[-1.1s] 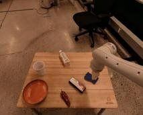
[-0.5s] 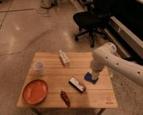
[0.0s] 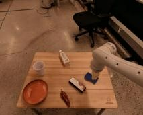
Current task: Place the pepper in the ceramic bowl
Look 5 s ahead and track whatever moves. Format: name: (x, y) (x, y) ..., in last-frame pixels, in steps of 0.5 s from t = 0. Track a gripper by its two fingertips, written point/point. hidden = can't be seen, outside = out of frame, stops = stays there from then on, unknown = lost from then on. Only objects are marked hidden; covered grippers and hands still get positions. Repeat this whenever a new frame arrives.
robot's right gripper: (92, 80)/(89, 67) (92, 80)/(89, 67) (92, 80)/(89, 67) (92, 85)/(88, 72) (88, 92)/(85, 80) (82, 99)/(78, 86) (78, 105)/(74, 92) (74, 105)/(71, 92) (72, 108)/(68, 94) (70, 109)/(67, 94) (67, 108)/(65, 94)

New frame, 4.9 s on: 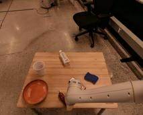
dark red pepper: (64, 100) (62, 99) (61, 98) (60, 97) (61, 96) (62, 96) (59, 98) (51, 101) (44, 99) (40, 98) (38, 96)
robot's right gripper: (67, 109)/(66, 94) (65, 107)/(64, 93) (63, 105)/(62, 92) (64, 102)/(62, 89) (65, 97)/(64, 91) (66, 94)/(66, 93) (63, 96)/(63, 95) (55, 98)/(54, 97) (48, 94)/(48, 93) (45, 93)/(43, 89) (43, 95)/(38, 85)

